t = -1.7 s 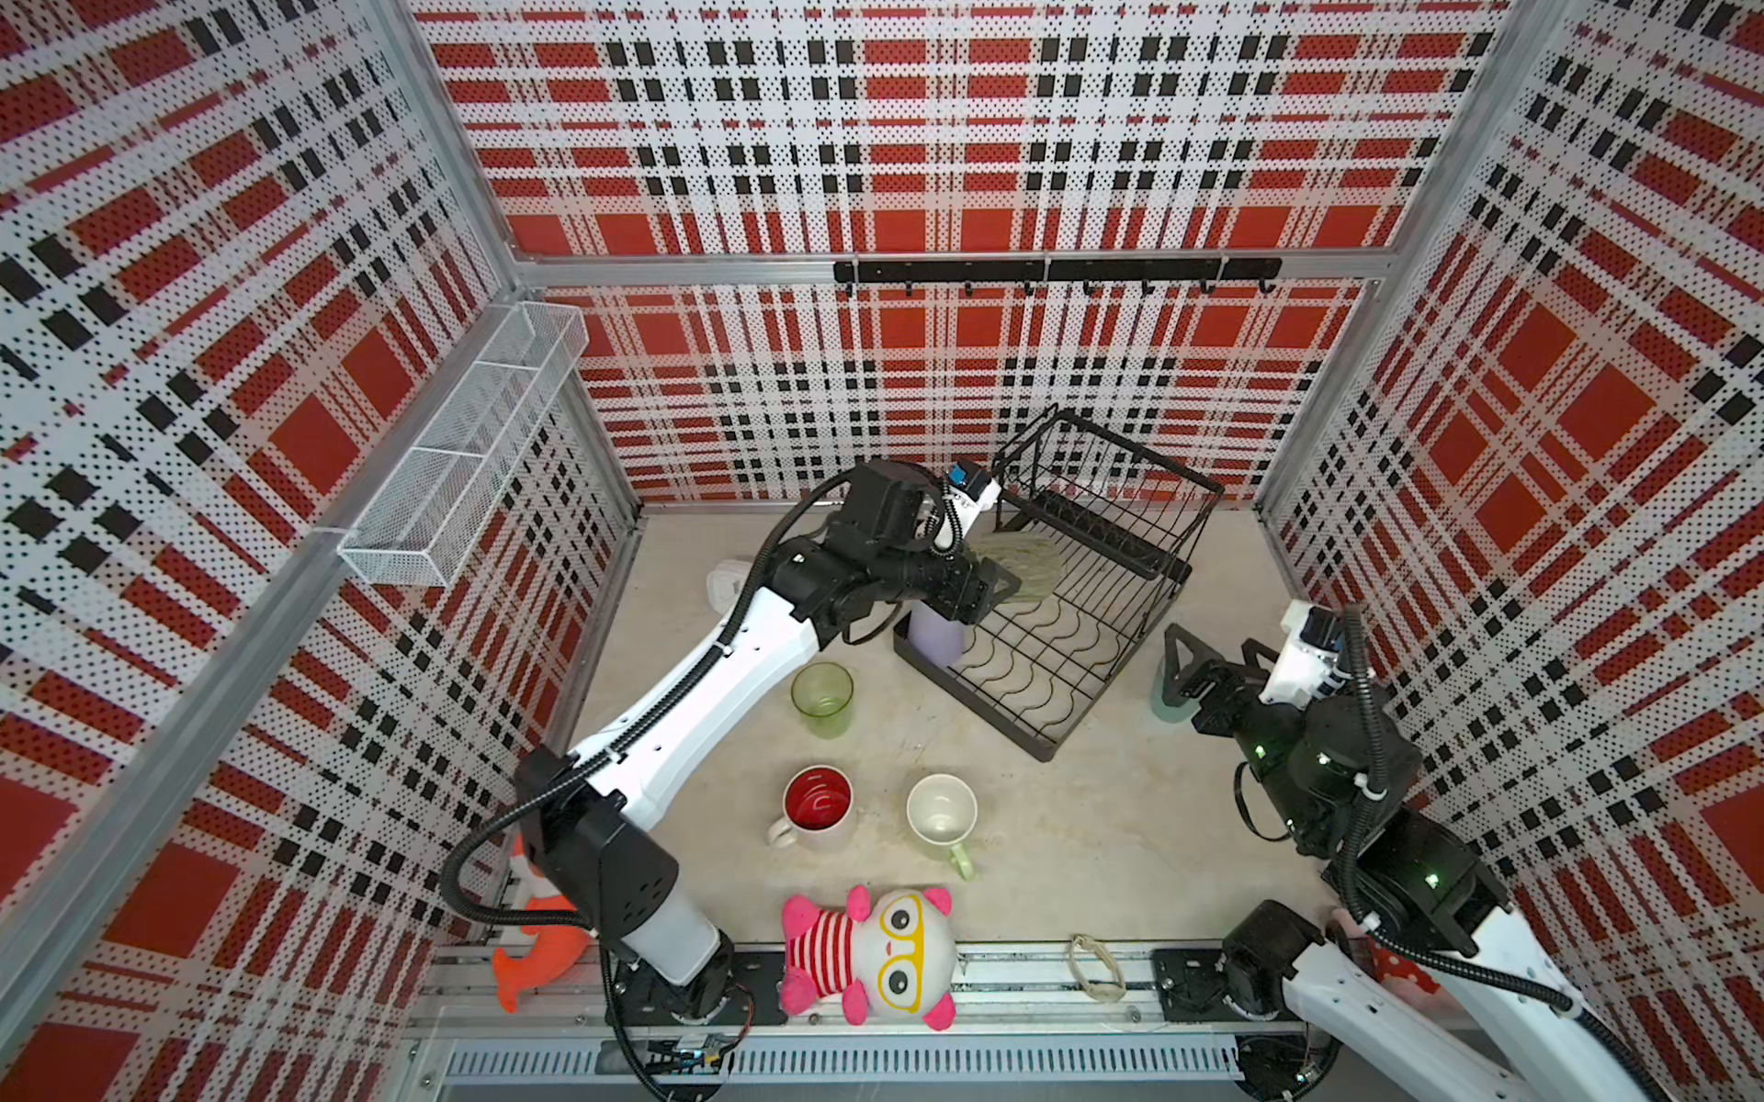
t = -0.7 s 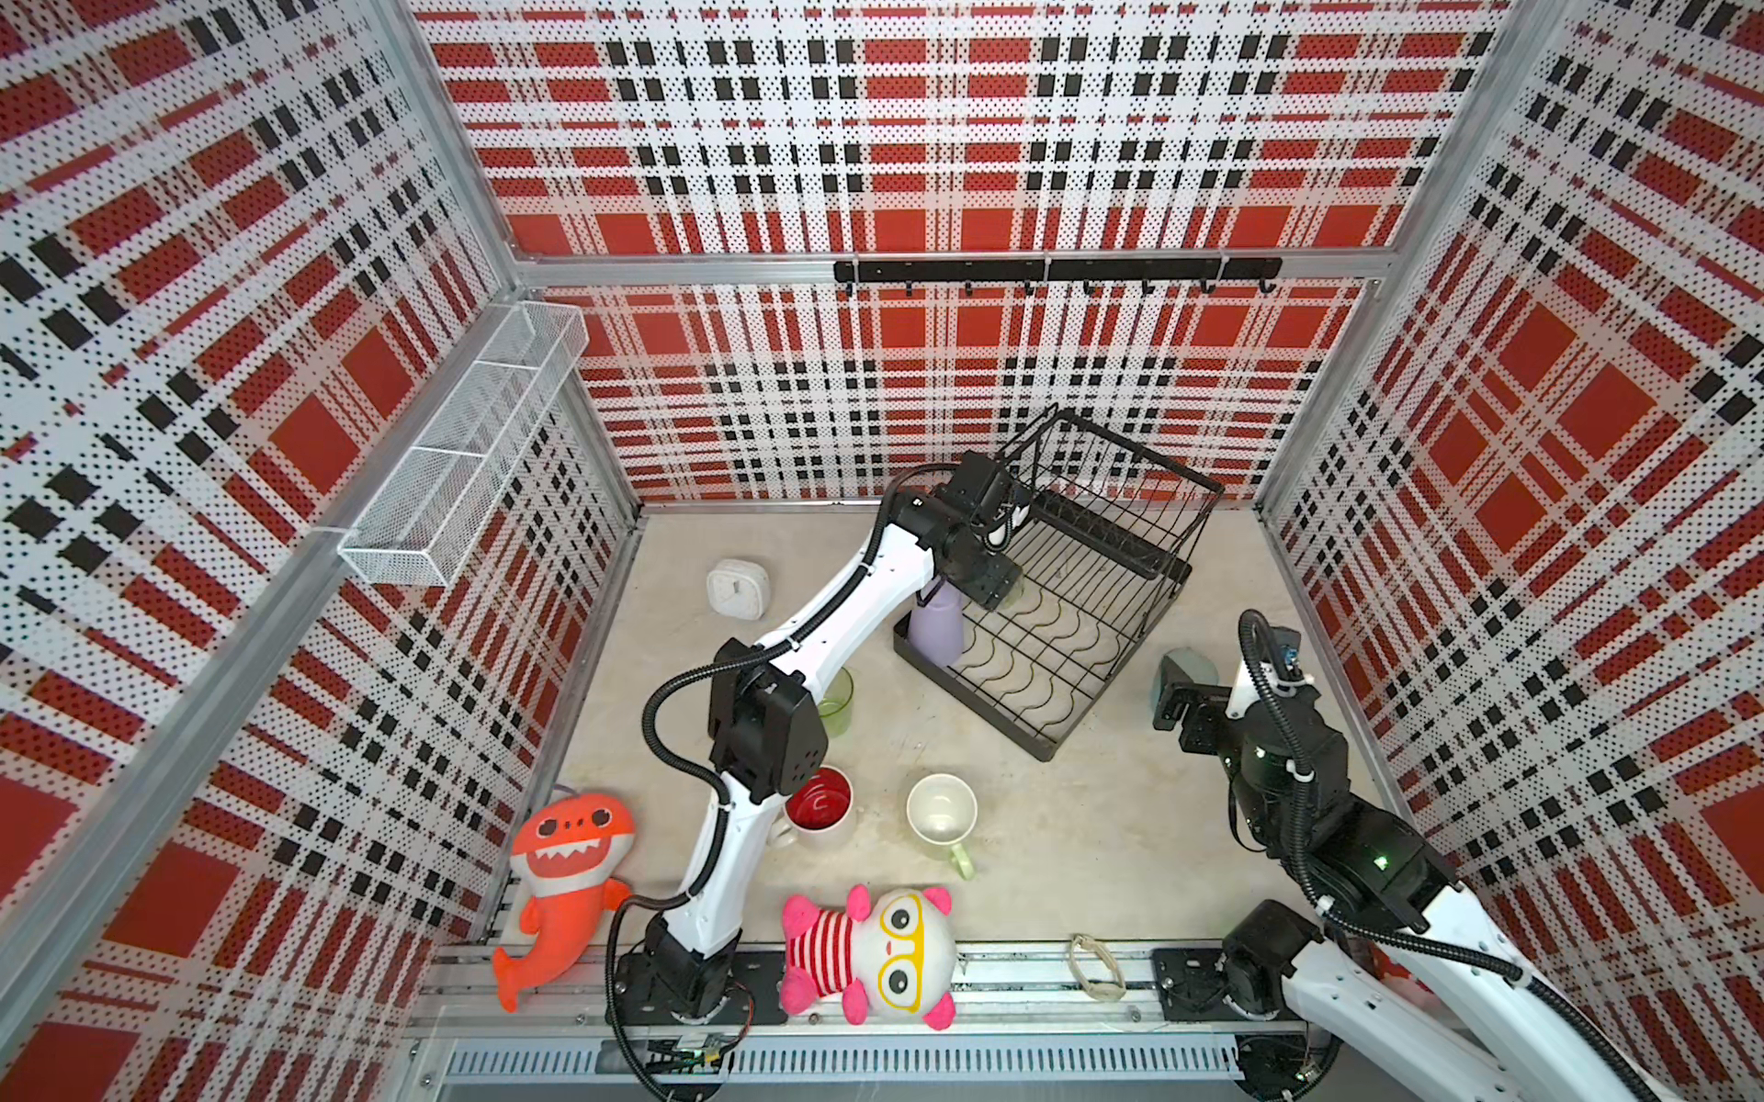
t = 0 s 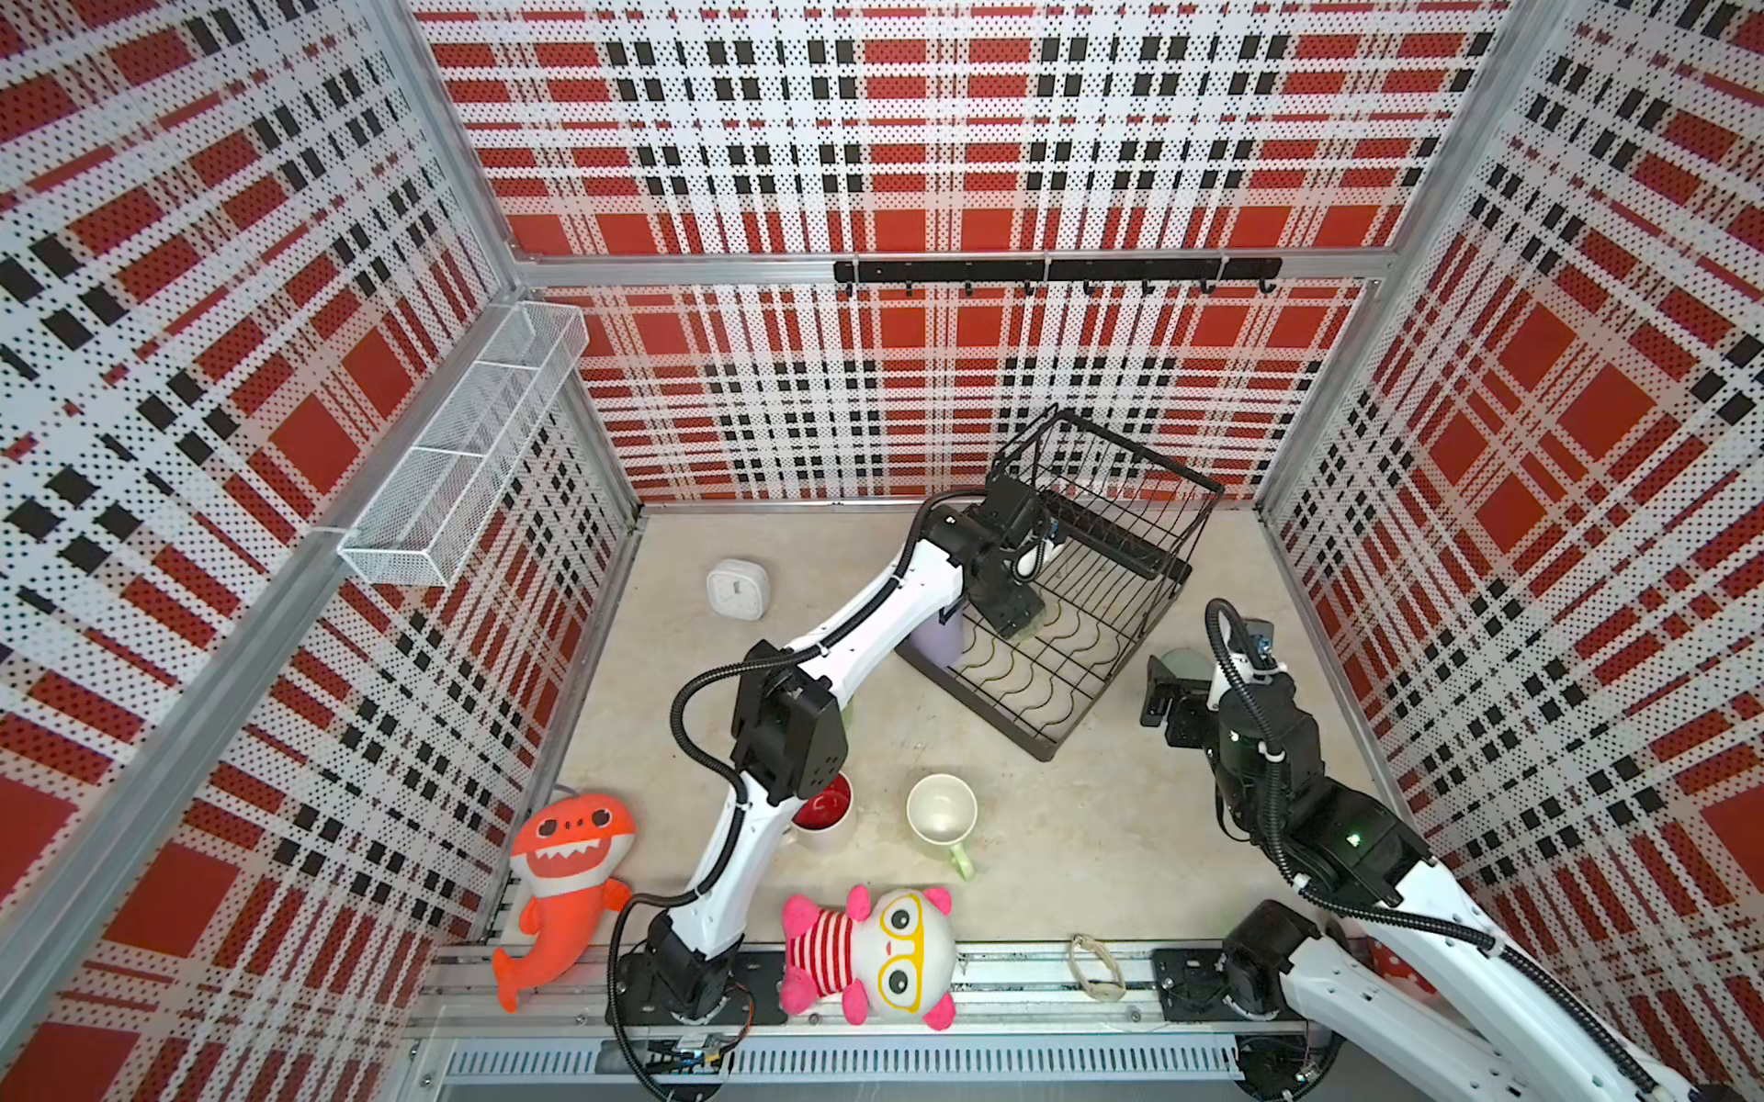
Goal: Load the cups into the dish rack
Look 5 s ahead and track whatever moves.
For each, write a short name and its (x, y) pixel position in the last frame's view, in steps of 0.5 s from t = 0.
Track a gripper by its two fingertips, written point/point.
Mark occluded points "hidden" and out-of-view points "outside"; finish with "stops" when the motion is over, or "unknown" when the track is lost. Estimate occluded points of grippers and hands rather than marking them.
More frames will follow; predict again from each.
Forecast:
black wire dish rack: (1061, 584) (1061, 584) (1061, 584) (1061, 584) (1061, 584) (1061, 584) (1061, 584) (1061, 584) (1058, 584) (1042, 584) (1014, 585)
tall green tumbler: (1011, 612) (1010, 639) (1009, 667) (1003, 661) (992, 656) (991, 653) (989, 650) (989, 650) (989, 652) (986, 660) (980, 672)
lavender cup: (937, 623) (937, 623) (937, 623) (937, 623) (937, 623) (937, 623) (937, 623) (937, 623) (936, 624) (928, 633) (914, 655)
robot's left gripper: (993, 587)/(1027, 623) (997, 624)/(1029, 662) (983, 641)/(1014, 681) (968, 629)/(1006, 676) (964, 611)/(1005, 661) (933, 562)/(994, 609) (819, 563)/(878, 556) (844, 570)/(893, 552) (842, 567)/(894, 550) (833, 576)/(885, 558) (823, 577)/(876, 559)
robot's right gripper: (1153, 660)/(1238, 666) (1156, 662)/(1241, 669) (1154, 662)/(1238, 670) (1136, 674)/(1216, 681) (1124, 679)/(1202, 687) (1087, 699)/(1143, 718) (1066, 707)/(1107, 726) (1061, 710)/(1091, 724) (1061, 710)/(1084, 718) stops

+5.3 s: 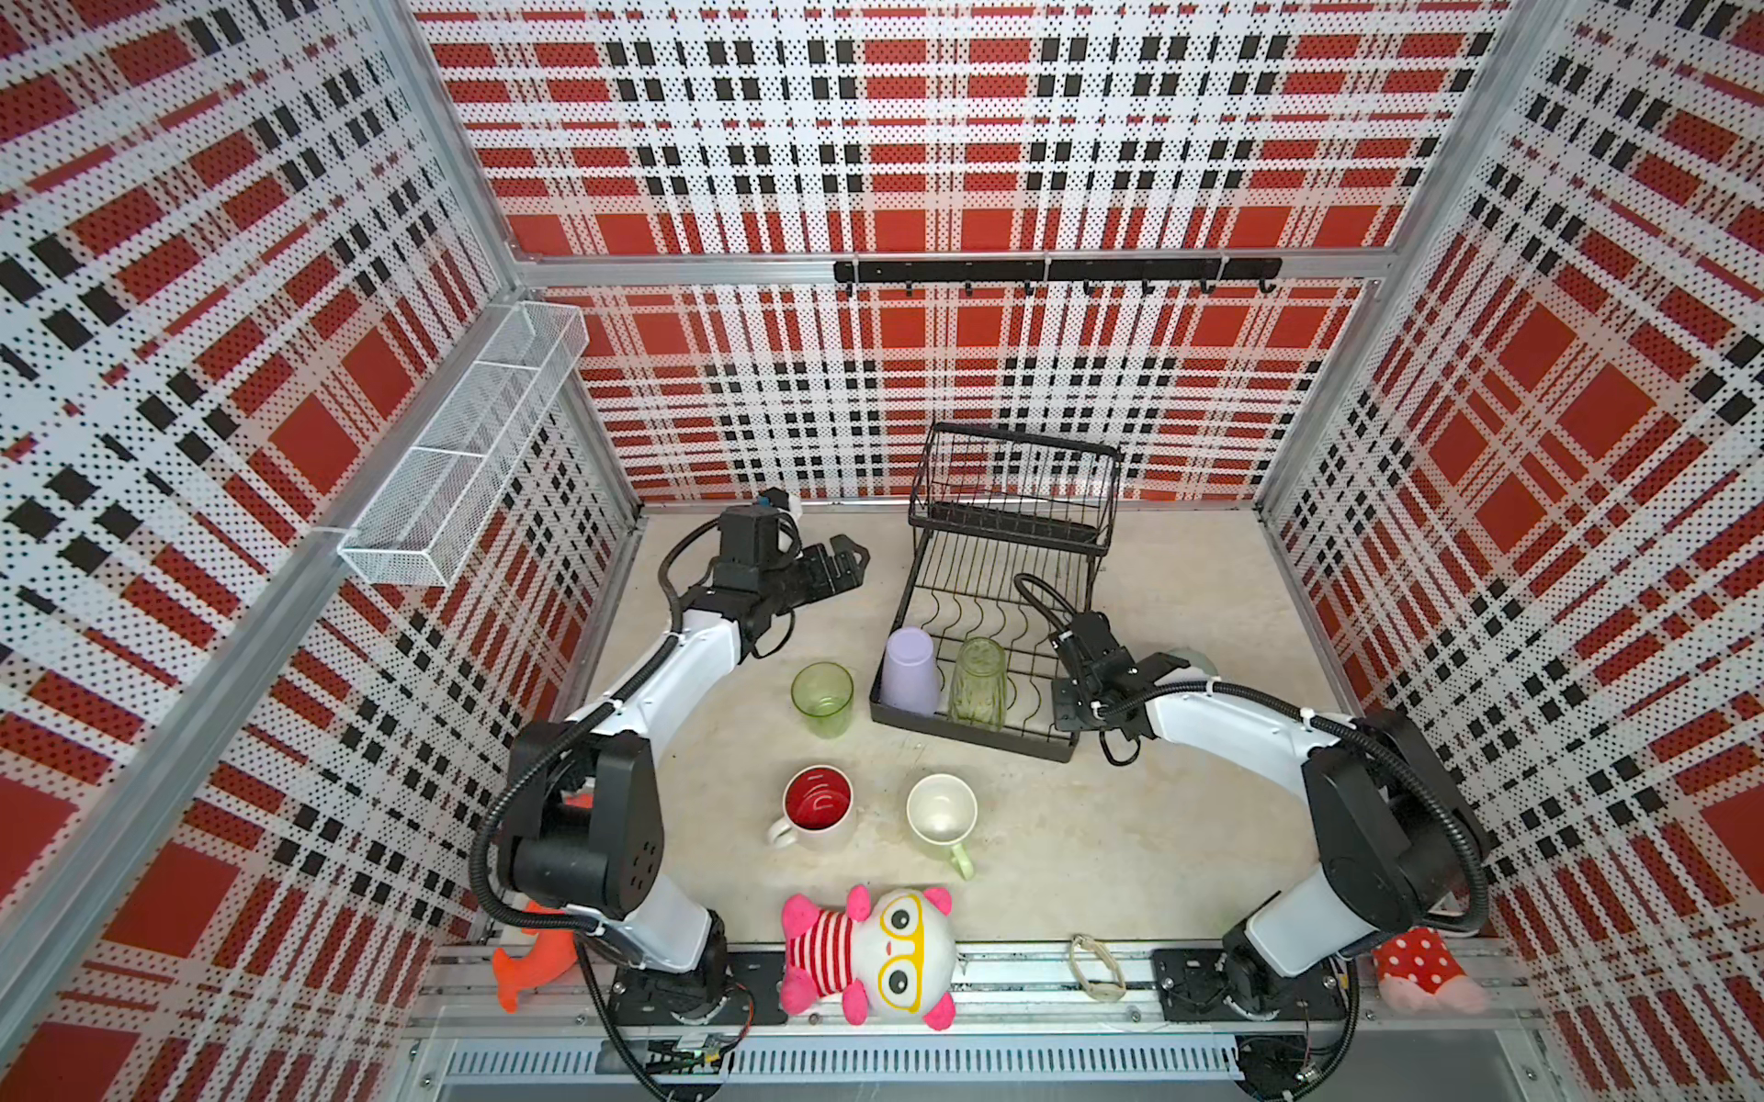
translucent teal cup: (1182, 683) (1182, 683) (1182, 683) hidden (1182, 683) (1181, 682) (1177, 678) (1162, 663) (1102, 603) (1051, 576) (1034, 582)
robot's left gripper: (813, 573)/(866, 555) (799, 561)/(853, 542) (777, 581)/(835, 564) (746, 613)/(809, 598) (753, 640)/(817, 633) (747, 634)/(810, 627) (753, 635)/(815, 629) (778, 629)/(832, 622) (870, 588)/(895, 586) (937, 601)/(943, 608) (976, 609)/(971, 614)
robot's right gripper: (1070, 706)/(1079, 706) (1067, 691)/(1072, 690) (1050, 680)/(1071, 675) (1088, 667)/(1135, 665) (1168, 649)/(1243, 666) (1154, 670)/(1226, 682) (1155, 681)/(1209, 688) (1156, 661)/(1210, 670) (1110, 597)/(1147, 600) (1060, 585)/(1057, 578) (1046, 595)/(1038, 585)

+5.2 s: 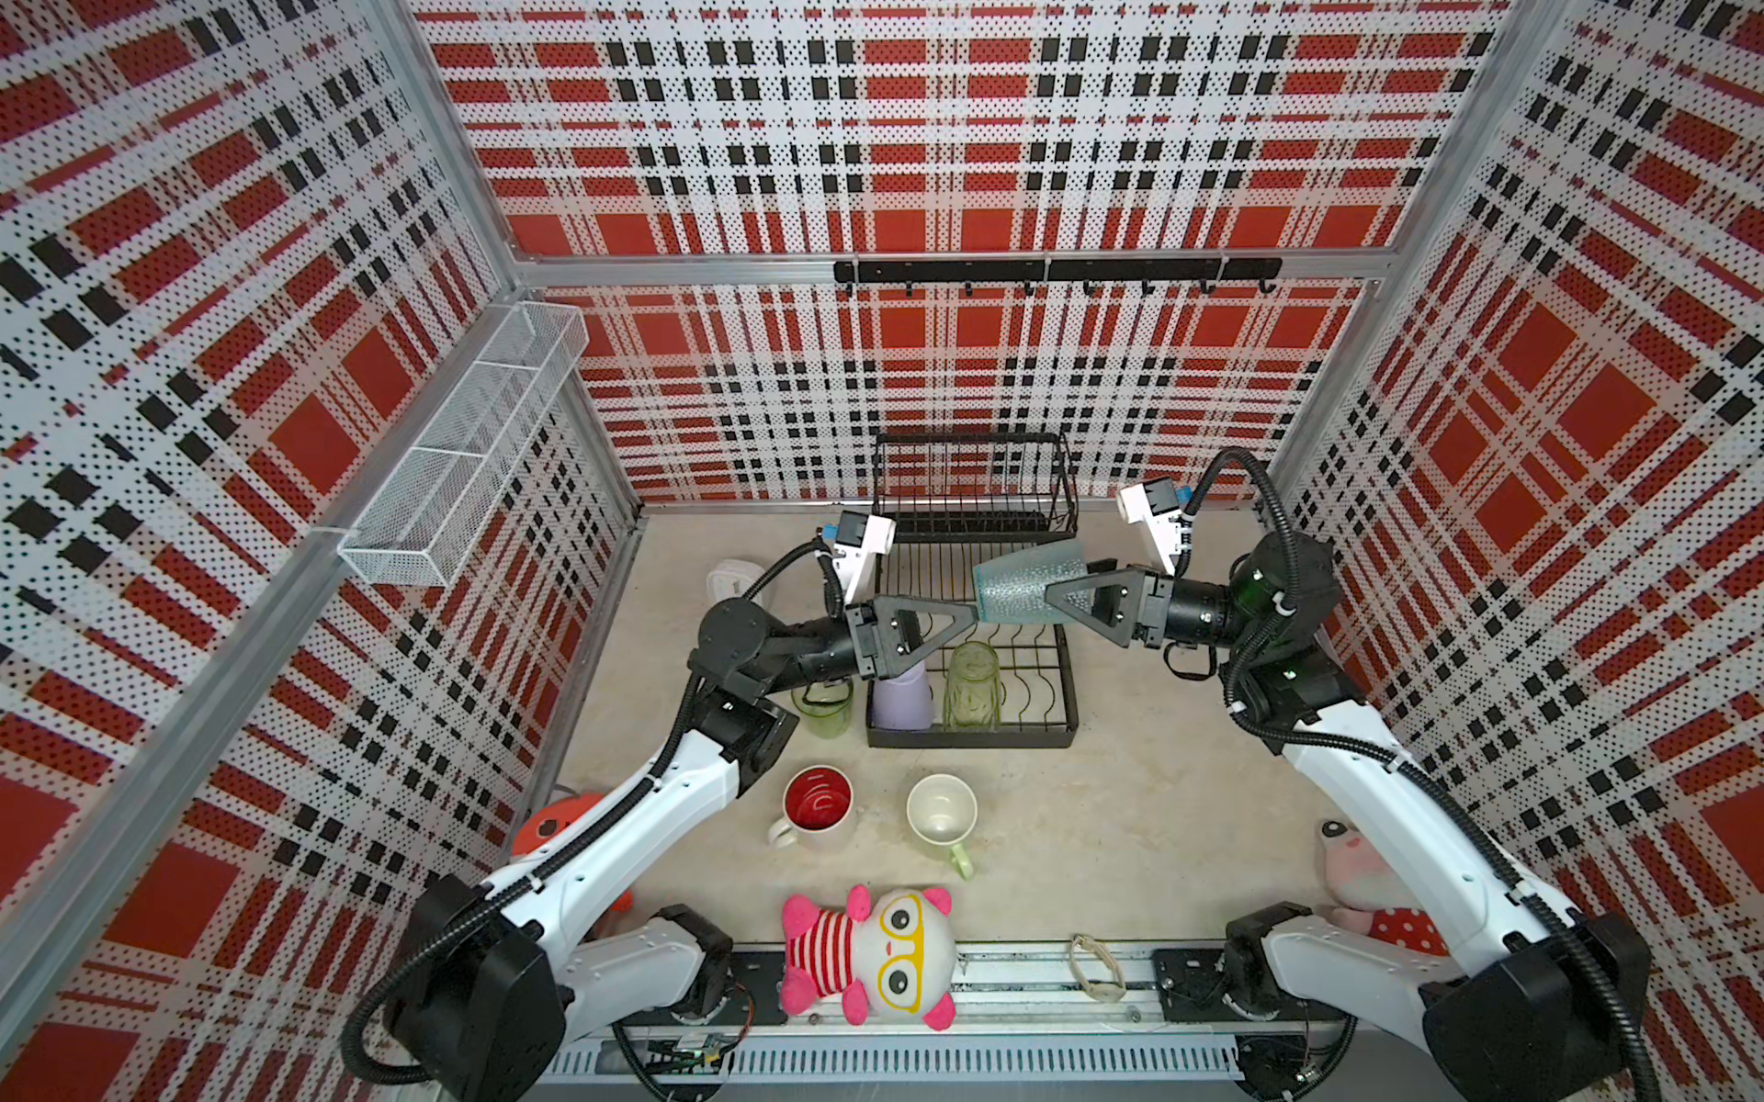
translucent teal cup: (1031, 584) (1014, 591) (999, 594) (984, 597) (957, 583) (928, 548) (919, 546) (921, 569) (923, 592) stops
robot's left gripper: (976, 611)/(971, 614) (974, 615)/(976, 615) (978, 615)/(982, 616) (971, 609)/(975, 609) (946, 596)/(953, 596) (884, 536)/(923, 533) (889, 567)/(937, 572) (888, 563)/(935, 574) (894, 594)/(938, 609) stops
robot's right gripper: (1046, 595)/(1037, 585) (1032, 598)/(1028, 587) (1011, 613)/(1006, 603) (1005, 613)/(1001, 602) (1011, 596)/(1017, 588) (1115, 554)/(1145, 566) (1115, 643)/(1161, 662) (1111, 660)/(1161, 680) (1122, 687)/(1178, 708) (1126, 706)/(1184, 727) (1128, 704)/(1186, 726)

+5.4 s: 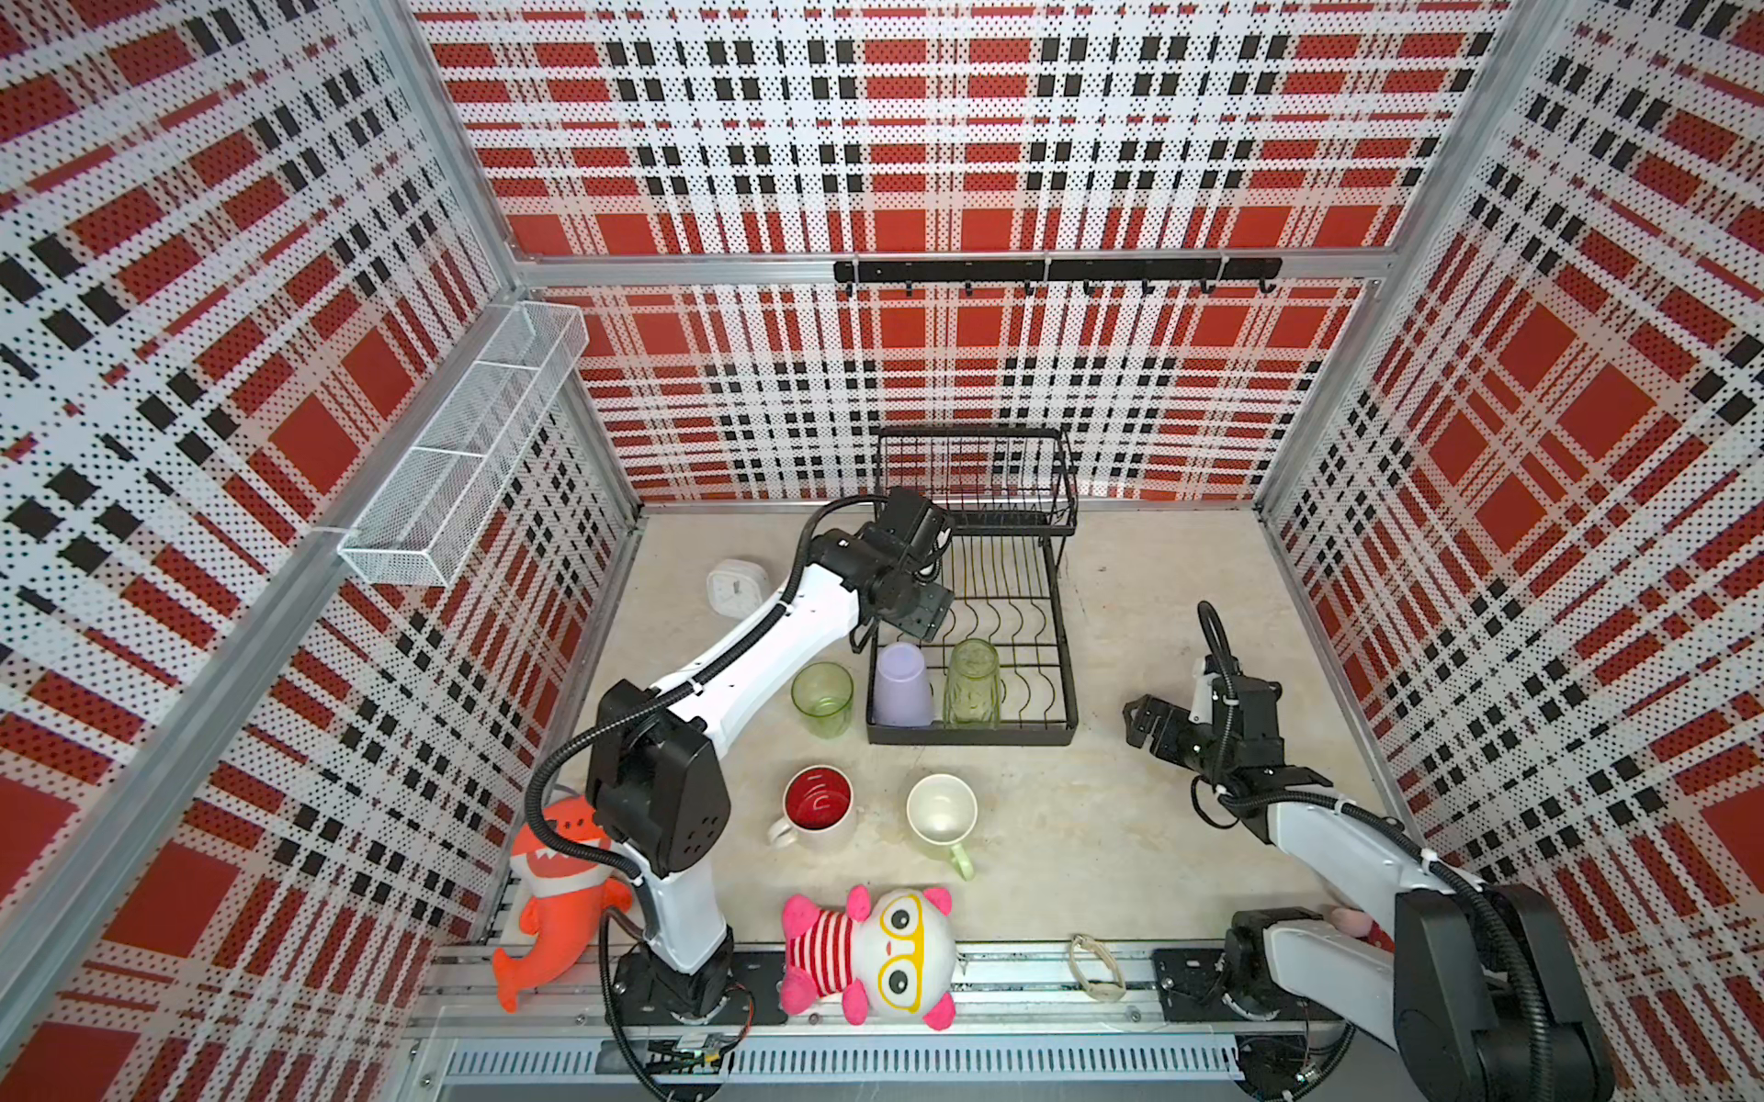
translucent teal cup: (923, 603) (929, 627) (959, 631) (976, 620) (975, 619) (980, 622) stops
robot's left gripper: (890, 593)/(936, 616) (895, 611)/(937, 640) (901, 627)/(941, 661) (889, 613)/(931, 646) (885, 585)/(933, 614) (846, 571)/(901, 589) (792, 582)/(848, 585) stops
robot's right gripper: (1127, 709)/(1185, 731) (1125, 714)/(1183, 736) (1124, 717)/(1181, 740) (1123, 715)/(1179, 739) (1111, 700)/(1163, 717) (1051, 634)/(1098, 631) (1002, 635)/(1047, 634) (970, 634)/(1019, 625) (973, 637)/(1023, 626) (982, 632)/(1025, 623) (1004, 632)/(1030, 628)

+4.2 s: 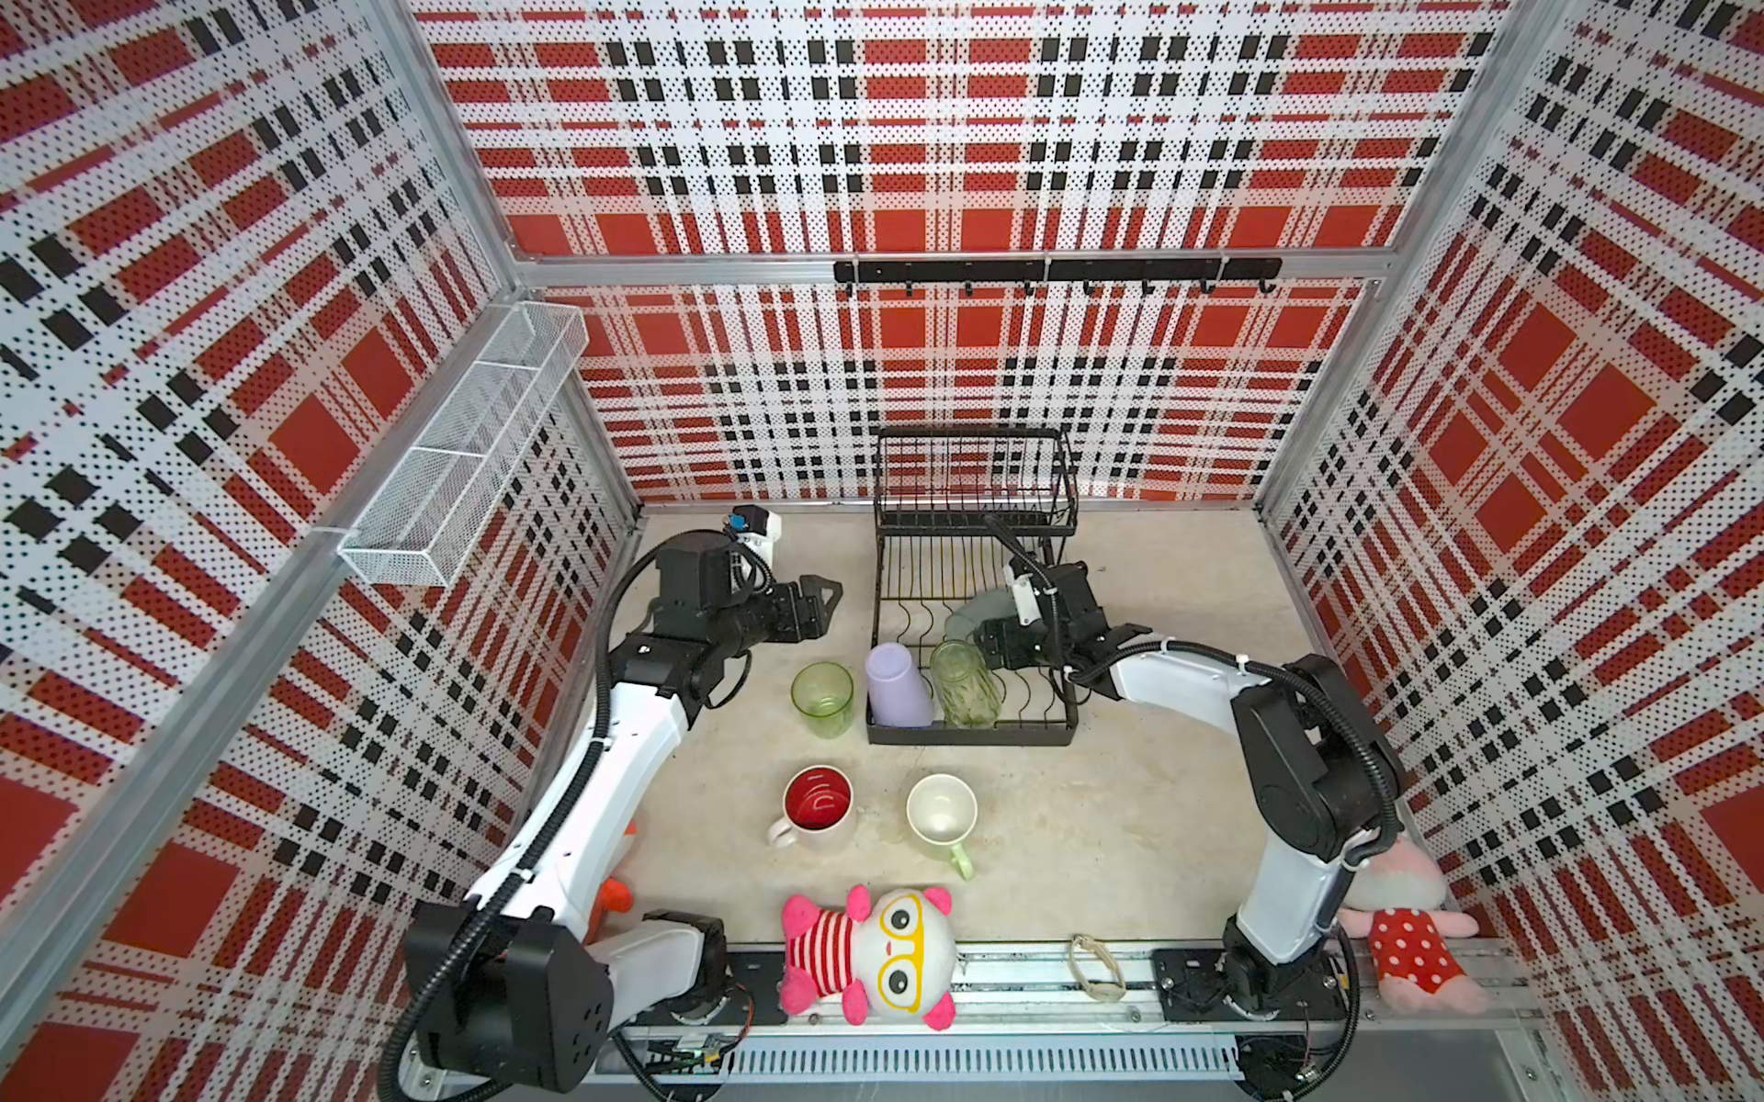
translucent teal cup: (981, 620) (987, 614) (991, 618) (1002, 626) (1020, 629) (1039, 625) (1057, 621) (1057, 614) (1051, 607) (1067, 614) (1058, 661)
robot's left gripper: (789, 590)/(839, 589) (792, 591)/(842, 591) (793, 592)/(843, 591) (819, 595)/(867, 596) (905, 570)/(942, 570) (1003, 543)/(1044, 540) (1026, 573)/(1065, 576) (1038, 579)/(1064, 580) (1029, 574)/(1055, 574) (1040, 582)/(1082, 597) (1040, 621)/(1082, 648)
robot's right gripper: (974, 637)/(1023, 627) (992, 634)/(1032, 627) (1009, 629)/(1024, 627) (1035, 638)/(1038, 637) (1080, 640)/(1083, 639) (1119, 638)/(1123, 637) (1109, 636)/(1112, 634) (1104, 622)/(1107, 621) (1074, 647)/(1138, 609) (1129, 672)/(1212, 658) (1172, 640)/(1246, 654)

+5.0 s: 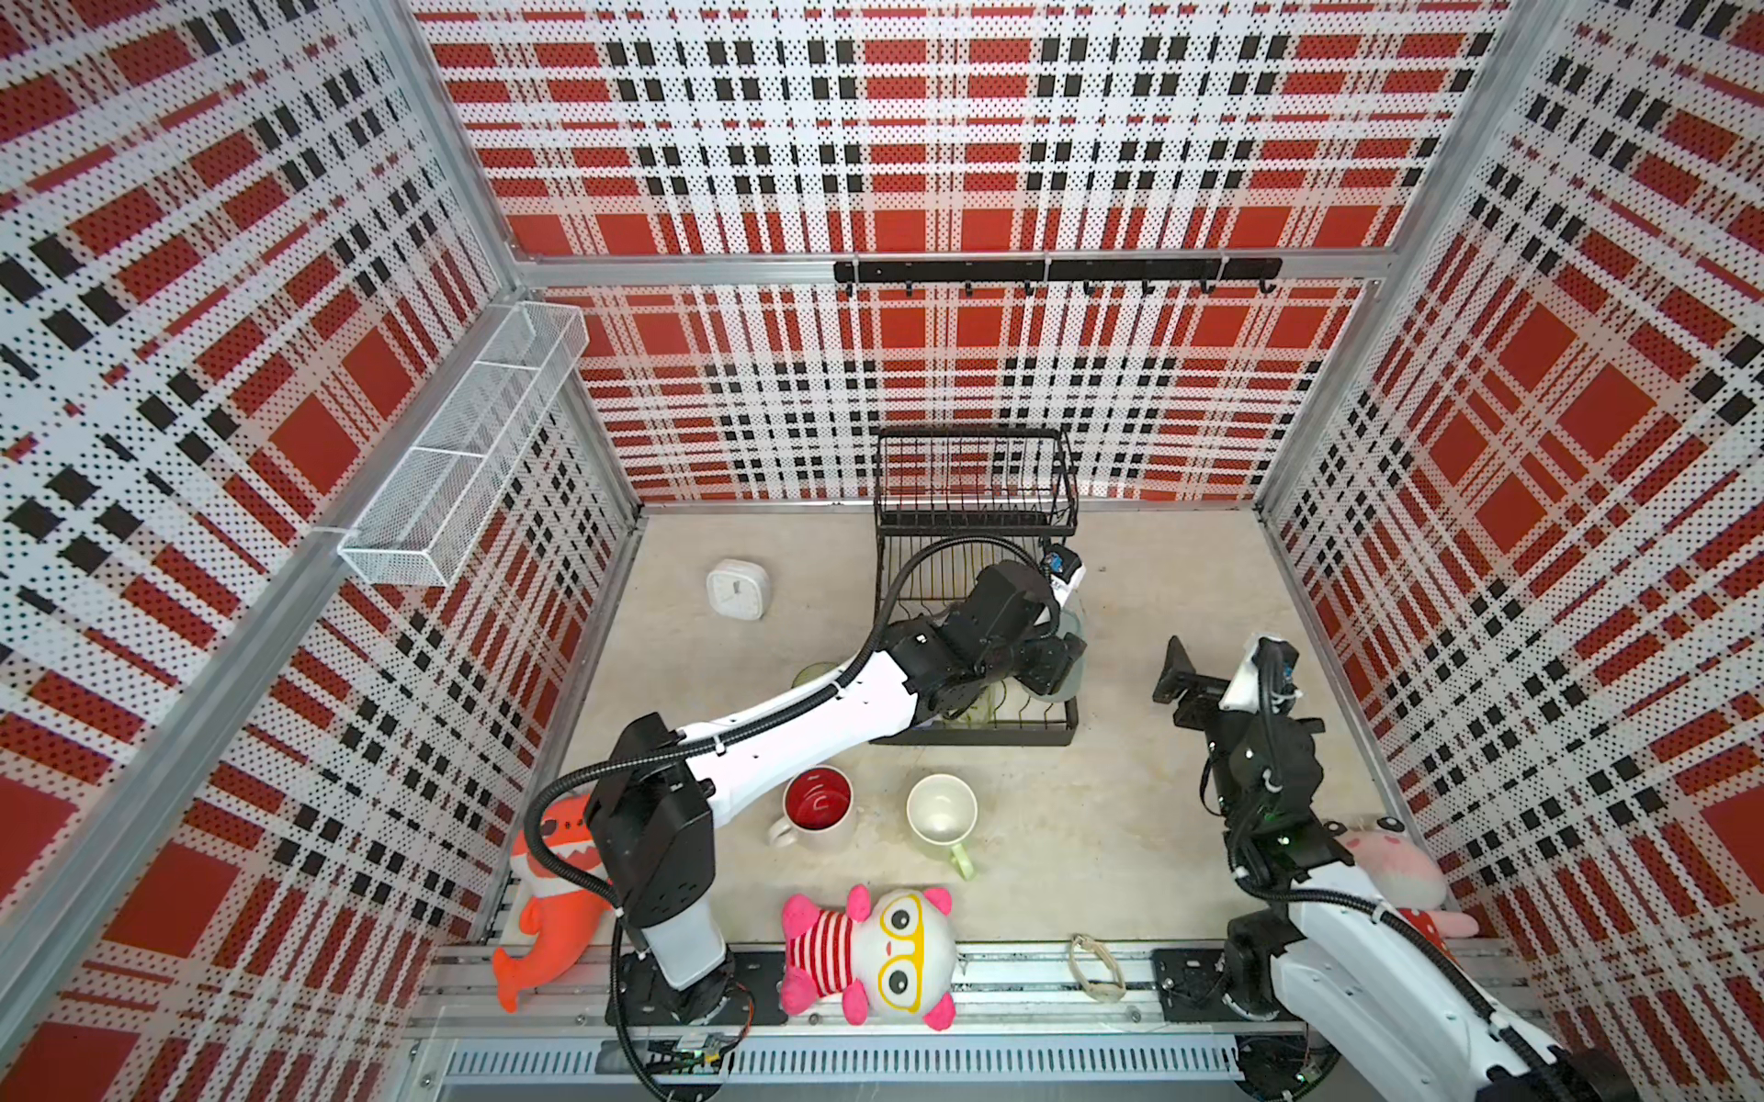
translucent teal cup: (1058, 661) (1042, 694) (1042, 697) (1045, 700) hidden hidden hidden hidden (1034, 700) stops
robot's left gripper: (1040, 621)/(1082, 648) (1028, 650)/(1068, 679) (1023, 649)/(1064, 675) (1029, 650)/(1071, 672) (1019, 659)/(1061, 680) (1019, 666)/(1070, 693) (1035, 625)/(1097, 654) (887, 570)/(951, 573) (775, 600)/(837, 588) (776, 620)/(837, 609) (776, 618)/(834, 609)
robot's right gripper: (1172, 640)/(1246, 654) (1166, 651)/(1234, 667) (1168, 659)/(1236, 673) (1170, 660)/(1238, 675) (1168, 661)/(1237, 677) (1166, 662)/(1235, 676) (1140, 629)/(1204, 638) (1053, 643)/(1114, 628) (952, 841)/(999, 800) (945, 867)/(972, 846) (982, 844)/(989, 839)

